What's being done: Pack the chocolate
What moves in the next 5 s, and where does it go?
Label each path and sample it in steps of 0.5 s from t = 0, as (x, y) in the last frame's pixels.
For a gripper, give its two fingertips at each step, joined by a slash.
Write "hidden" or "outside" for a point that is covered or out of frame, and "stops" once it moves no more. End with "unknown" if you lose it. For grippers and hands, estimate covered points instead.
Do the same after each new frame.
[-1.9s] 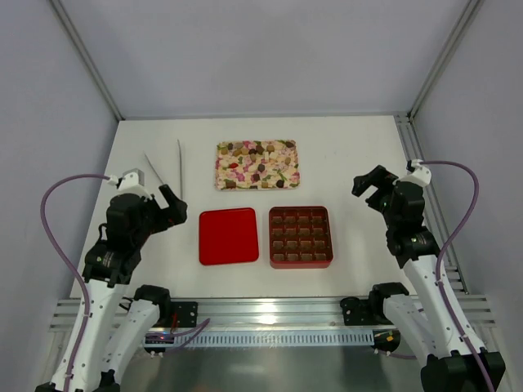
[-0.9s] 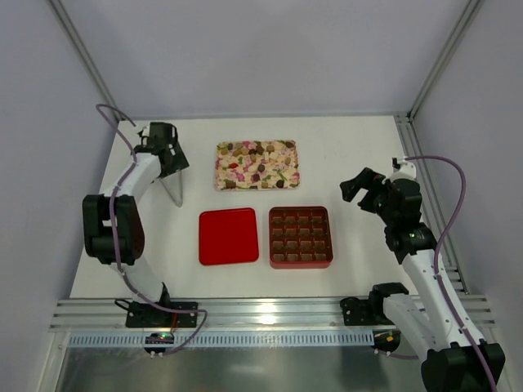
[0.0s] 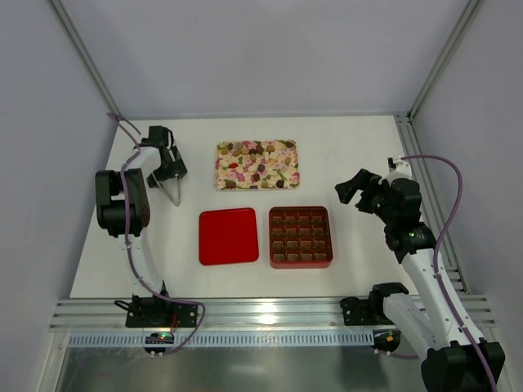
metal tongs: (170, 173) (171, 165) (172, 156) (195, 168) (215, 177) (223, 180) (226, 180) (227, 182) (228, 180) (232, 179) (249, 197)
robot's left gripper: (160, 186)/(181, 178) (167, 186)/(177, 182) (171, 168)/(183, 164) (190, 175)/(202, 173) (212, 189)/(224, 189) (214, 194)/(226, 195) (217, 196)/(229, 197) (219, 196)/(229, 197) (219, 194)/(228, 195) (223, 190)/(231, 191) (241, 196)/(249, 198)

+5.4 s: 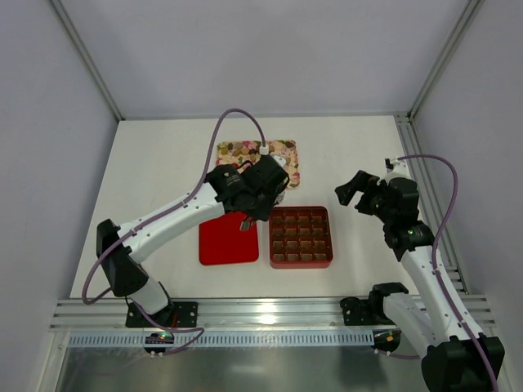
metal tongs: (261, 210) (263, 221) (264, 226) (264, 226) (255, 201) (250, 178) (256, 178) stops
robot's left gripper: (257, 211)/(265, 214) (258, 223)/(267, 226) (258, 225)/(268, 230) (258, 225)/(268, 230) (259, 211)/(271, 216) (238, 184)/(249, 186) (248, 187)/(259, 190) (250, 191)/(260, 194) (251, 191)/(261, 194) stops

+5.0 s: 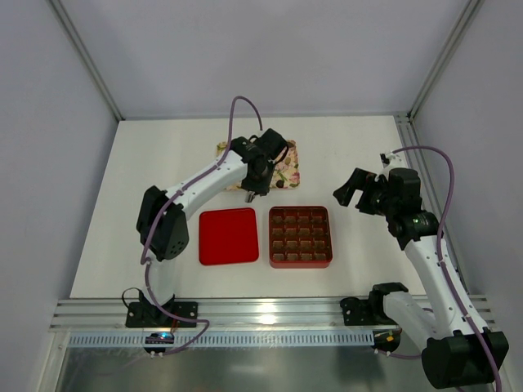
robot's left gripper: (254, 192)/(261, 194) (256, 183)/(262, 185) (253, 179)/(262, 182) (250, 183)/(259, 186) (249, 183)/(258, 186) (249, 185)/(258, 188) (248, 187)/(257, 190) (247, 191)/(256, 194) (246, 191)/(255, 194) (247, 191)/(255, 193) (249, 184)/(256, 186)

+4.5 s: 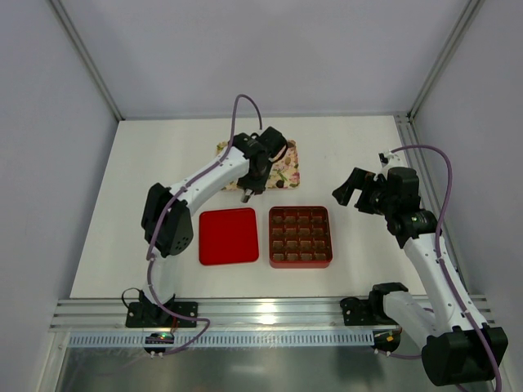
metal tongs: (257, 179) (258, 173) (266, 184) (276, 210) (278, 225) (279, 226) (270, 208) (252, 168) (250, 164) (250, 168) (250, 171)
robot's left gripper: (247, 190)/(255, 193) (250, 184)/(256, 186) (259, 186)/(266, 189) (270, 218)/(277, 222) (274, 224)/(280, 228) (272, 225)/(282, 231) (271, 215)/(282, 220) (238, 173)/(250, 176) (238, 177)/(250, 180) (239, 180)/(250, 183) (240, 185)/(248, 186)

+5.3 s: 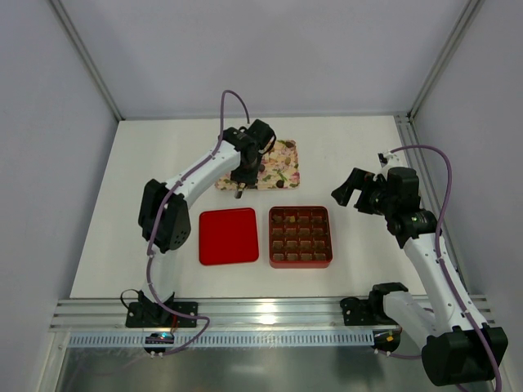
metal tongs: (249, 172) (250, 165) (247, 161) (240, 158) (238, 158) (239, 160) (240, 162) (237, 158) (237, 160) (265, 195) (282, 216)
robot's left gripper: (241, 185)/(247, 186) (241, 181)/(247, 182) (241, 177)/(246, 179) (227, 171)/(237, 173) (224, 173)/(234, 176) (228, 174)/(235, 176) (229, 176)/(235, 177) (229, 176)/(235, 177) (230, 170)/(236, 171) (262, 201)/(268, 204) (279, 220)/(284, 223)

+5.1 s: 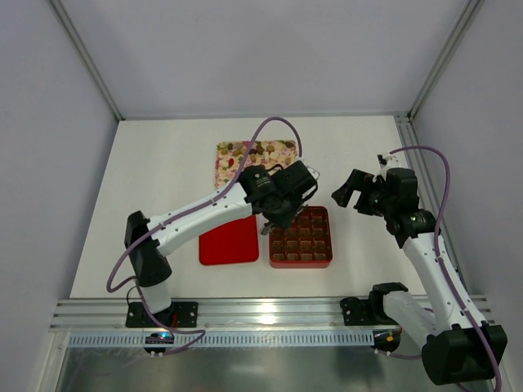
metal tongs: (284, 219) (288, 223) (288, 224) (291, 210) (266, 167) (261, 159) (261, 159) (261, 160) (261, 163) (261, 163) (258, 159)
robot's left gripper: (280, 221)/(286, 225) (284, 224)/(290, 228) (283, 223)/(292, 229) (282, 212)/(292, 218) (249, 166)/(262, 169) (251, 172)/(262, 175) (252, 173)/(263, 175) (254, 174)/(263, 177) (254, 176)/(262, 178) (254, 177)/(261, 178) (252, 173)/(258, 175)

